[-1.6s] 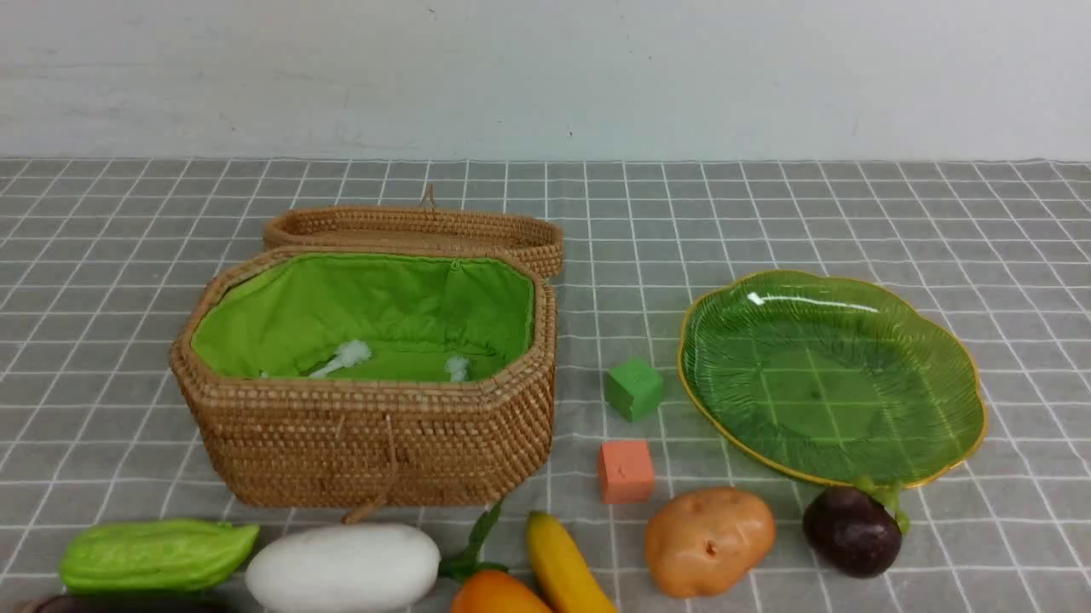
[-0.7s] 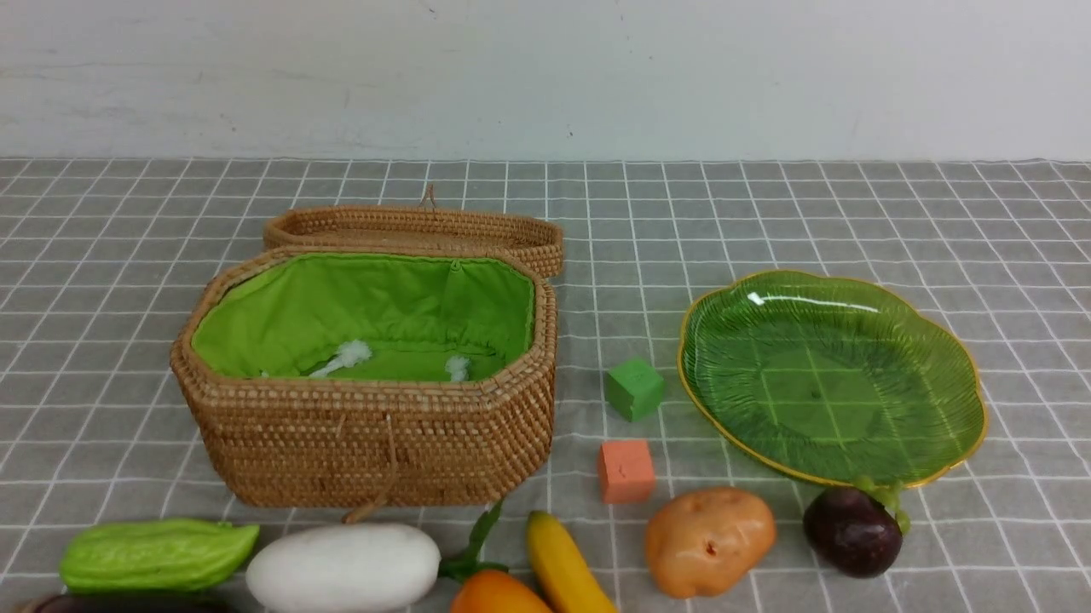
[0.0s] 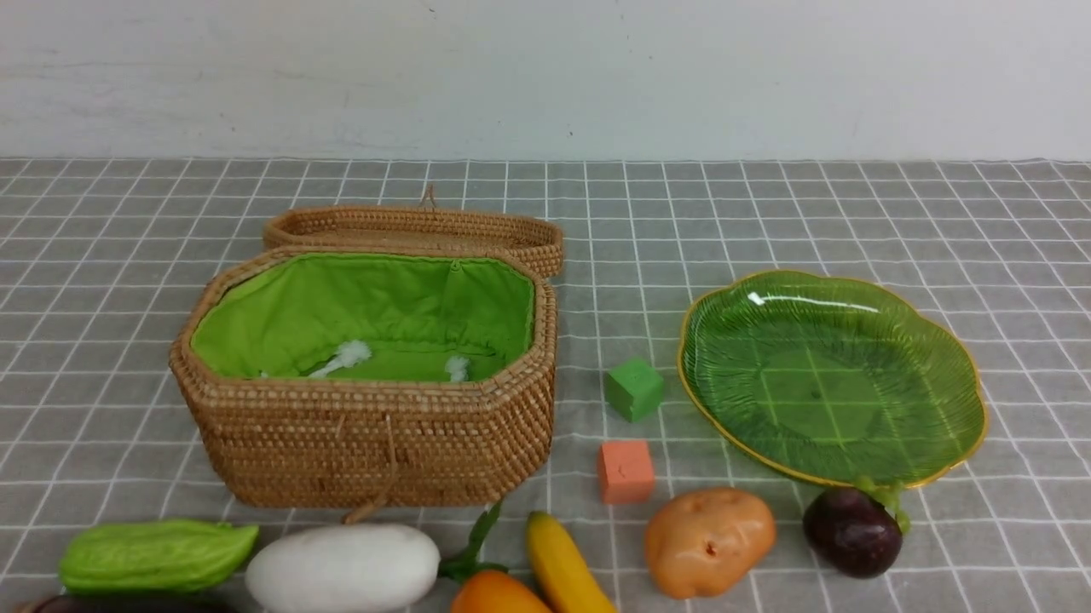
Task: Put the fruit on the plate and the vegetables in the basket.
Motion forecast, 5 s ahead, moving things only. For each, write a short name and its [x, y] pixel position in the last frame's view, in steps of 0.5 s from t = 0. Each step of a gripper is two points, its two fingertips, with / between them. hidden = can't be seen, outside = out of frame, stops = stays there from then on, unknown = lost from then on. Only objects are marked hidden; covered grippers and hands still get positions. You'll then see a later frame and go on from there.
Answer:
green bitter gourd: [157, 557] [157, 557] [157, 557] [157, 557] [157, 557] [157, 557] [157, 557] [157, 557] [156, 557] [142, 558] [117, 541]
robot's left gripper: outside outside outside outside outside [94, 450]/[150, 479] [85, 500]/[158, 563] [83, 474]/[170, 496] [122, 498]/[178, 549] [146, 522]/[194, 574] [149, 511]/[187, 552]

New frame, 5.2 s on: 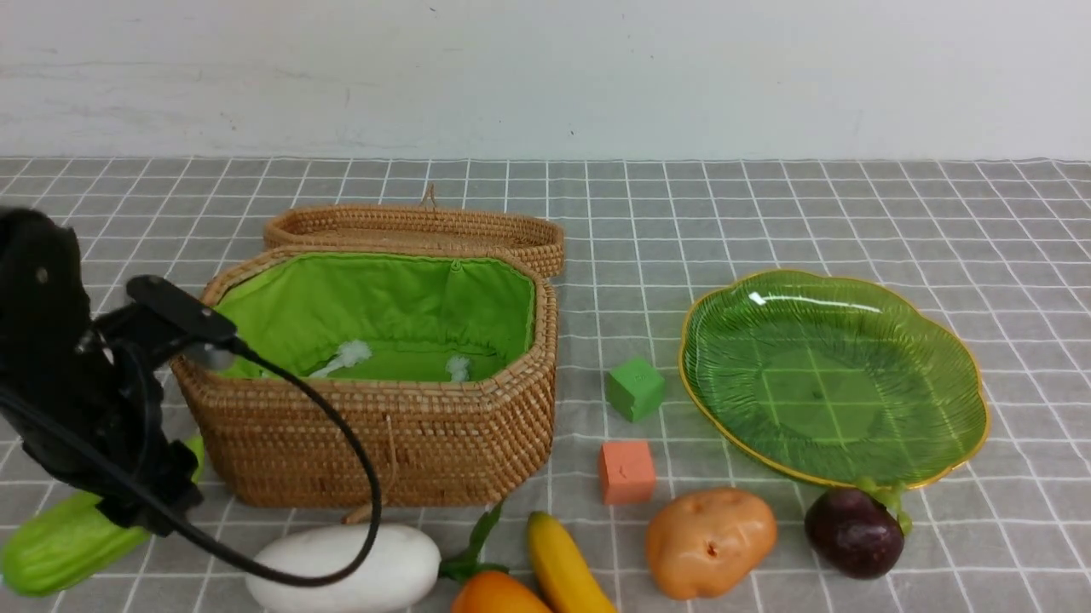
green bitter gourd: [101, 521] [204, 327] [308, 244] [356, 322] [336, 366] stops
long purple eggplant: hidden hidden [145, 608] [141, 611] [136, 610] [143, 609] [166, 606] [132, 494] [177, 290] [321, 251] [360, 313]
robot's left gripper: [120, 483]/[166, 519] [102, 305]/[165, 338] [330, 175]/[390, 192] [319, 170]/[408, 187] [218, 430]/[259, 485] [96, 555]/outside [149, 606]/outside [64, 599]/outside [185, 94]/[250, 121] [316, 246]/[364, 264] [292, 251]/[374, 281]

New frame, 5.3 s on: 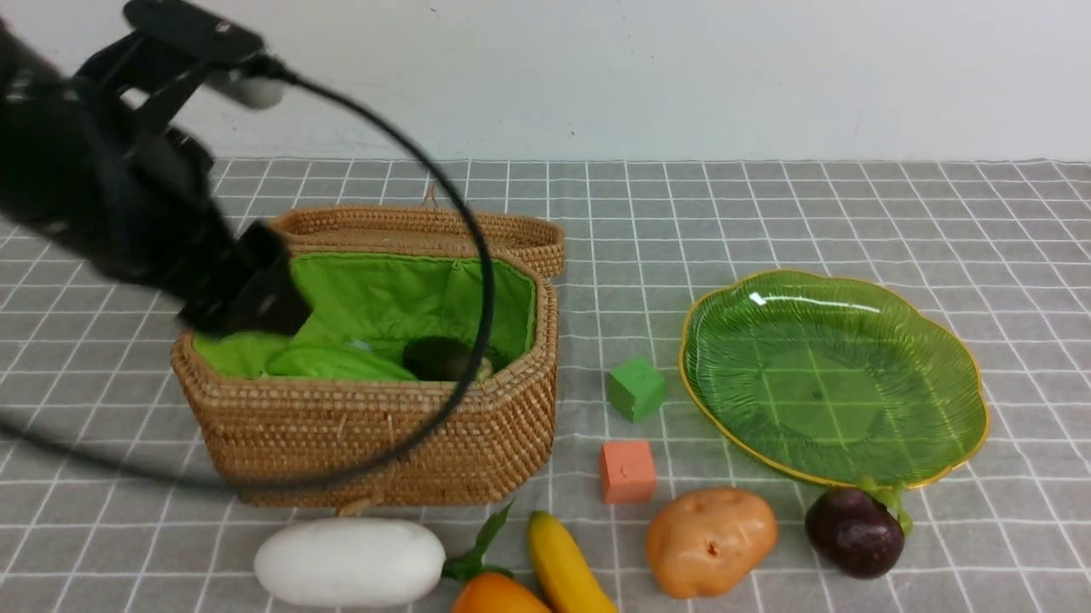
white radish with leaves: [353, 562] [353, 562] [353, 562] [343, 572] [316, 527] [314, 268] [355, 206] [387, 269] [401, 297] [415, 326] [421, 337]
robot's left gripper: [221, 274]/[292, 323] [303, 569]/outside [344, 455]/[378, 552] [359, 531]/outside [311, 513]/[330, 597] [286, 145]/[343, 228] [352, 217]/[418, 252] [290, 209]/[381, 241] outside outside outside

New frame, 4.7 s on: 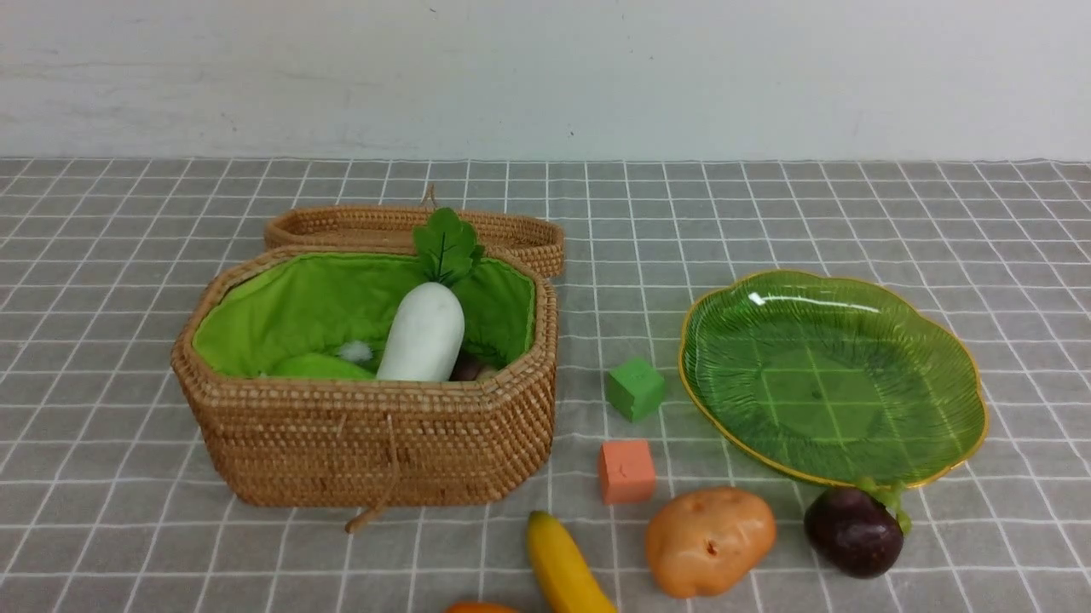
robot's right gripper: outside outside outside outside outside outside outside outside outside [976, 356]/[1015, 350] outside/[546, 556]

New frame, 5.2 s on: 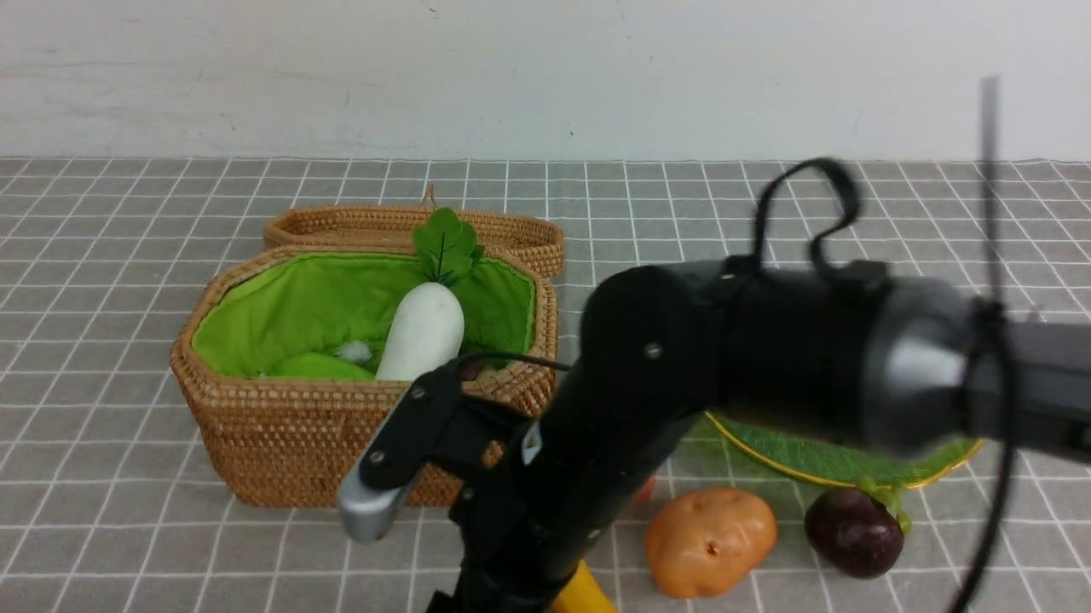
orange mango: hidden [537, 611] [518, 436] [803, 279] [785, 319] [772, 342] [767, 338] stops
dark purple mangosteen: [854, 530] [854, 530] [854, 530] [854, 530] [853, 534] [853, 536] [853, 534] [854, 532] [856, 528] [862, 535] [876, 560]
yellow banana: [569, 576] [600, 579] [586, 572] stops
robot's right gripper: outside/[477, 578] outside [421, 435]/[471, 373] [736, 258]/[795, 246] [747, 328]/[819, 324] [798, 409]/[876, 409] [826, 536]/[913, 563] [865, 558]/[888, 562] [916, 539]/[929, 541] [856, 485]/[958, 498] [834, 541]/[906, 538]

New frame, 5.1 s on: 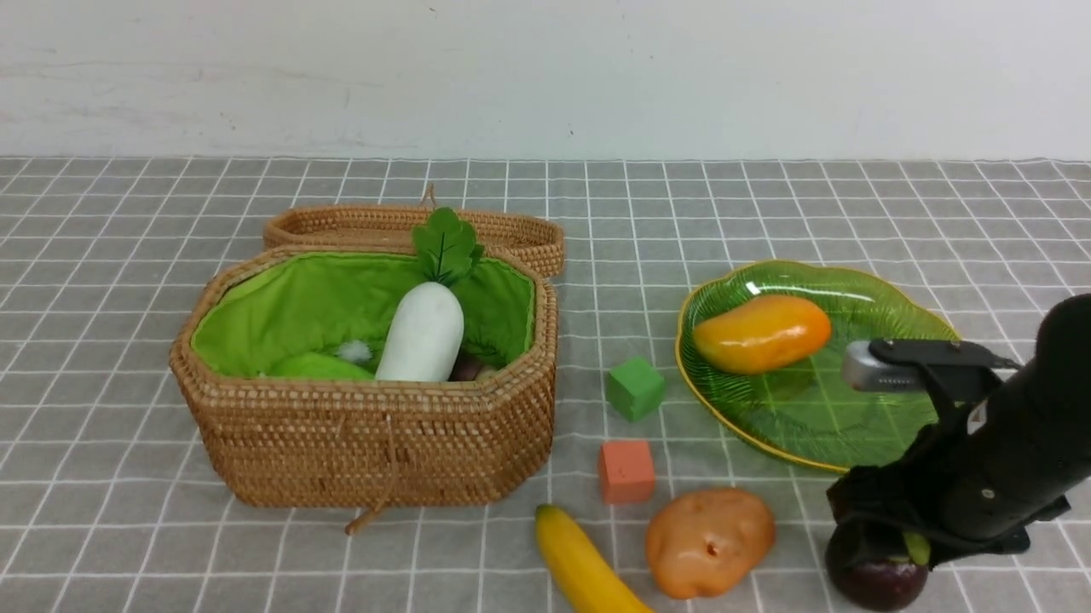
dark purple mangosteen: [878, 564] [871, 387] [884, 331] [880, 359] [880, 359] [880, 359] hidden hidden hidden hidden hidden
brown potato: [709, 541] [709, 541] [709, 541] [709, 541] [709, 541] [704, 519] [690, 493] [688, 493] [687, 492] [600, 412] [512, 333]
robot's right gripper: [838, 551]/[911, 549] [836, 330]/[905, 318] [858, 334]/[923, 342] [869, 333]/[953, 340] [741, 595]/[744, 523] outside/[728, 516] [699, 557]/[689, 465] [681, 541]/[672, 458] [707, 549]/[695, 469] [696, 527]/[688, 454] [493, 262]/[520, 198]

